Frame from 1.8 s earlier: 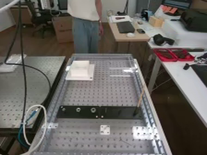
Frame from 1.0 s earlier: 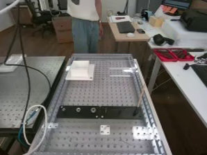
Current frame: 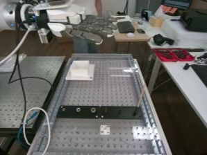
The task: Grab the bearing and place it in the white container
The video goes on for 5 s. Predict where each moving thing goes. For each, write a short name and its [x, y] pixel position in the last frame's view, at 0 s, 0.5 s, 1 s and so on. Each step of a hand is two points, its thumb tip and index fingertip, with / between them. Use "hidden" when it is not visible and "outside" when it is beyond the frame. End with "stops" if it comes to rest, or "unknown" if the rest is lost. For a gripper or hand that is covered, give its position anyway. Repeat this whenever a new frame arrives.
five-fingered robot hand: [94, 28]/[112, 20] [89, 58]/[106, 53] [87, 82]/[102, 81] [86, 95]/[100, 95] [86, 106]/[99, 106] [88, 107]/[99, 107] [89, 108]/[99, 107] [90, 109]/[99, 108] [90, 110]/[99, 108] [91, 110]/[97, 109] [91, 111]/[97, 110]
human hand in black glove on the left: outside [87, 4]/[93, 3] [88, 13]/[94, 13] [88, 18]/[94, 18] [89, 22]/[94, 23] [89, 24]/[95, 25] [90, 25]/[95, 26] [91, 25]/[96, 26] stops

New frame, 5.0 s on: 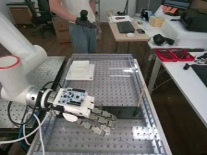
five-fingered robot hand: [91, 111]/[97, 110] [93, 107]/[99, 106] [94, 104]/[101, 103] [96, 94]/[102, 92] [94, 67]/[100, 65] [90, 53]/[96, 51] [85, 53]/[90, 52] [79, 56]/[84, 55] [78, 59]/[85, 57] [77, 62]/[86, 60] [82, 46]/[93, 42]
human hand in black glove on the left: [92, 26]/[96, 27] [92, 23]/[96, 23] [93, 19]/[97, 19] [93, 15]/[97, 14] [90, 8]/[94, 7] [86, 6]/[90, 5] [83, 9]/[88, 8] [81, 12]/[85, 12] [81, 11]/[86, 11] [80, 11]/[86, 11] outside
bare human hand on the right: [96, 33]/[97, 36] [96, 33]/[98, 36] [97, 33]/[98, 36] [97, 33]/[99, 36] [97, 33]/[99, 36] [96, 31]/[98, 34] [94, 30]/[96, 32] [92, 29]/[94, 32] [93, 29]/[95, 32] [93, 29]/[95, 32] [108, 24]/[112, 25]

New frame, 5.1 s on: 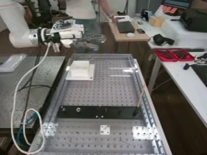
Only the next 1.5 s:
five-fingered robot hand: [83, 41]/[95, 37] [102, 26]/[117, 20] [112, 26]/[128, 20] [109, 22]/[126, 16]

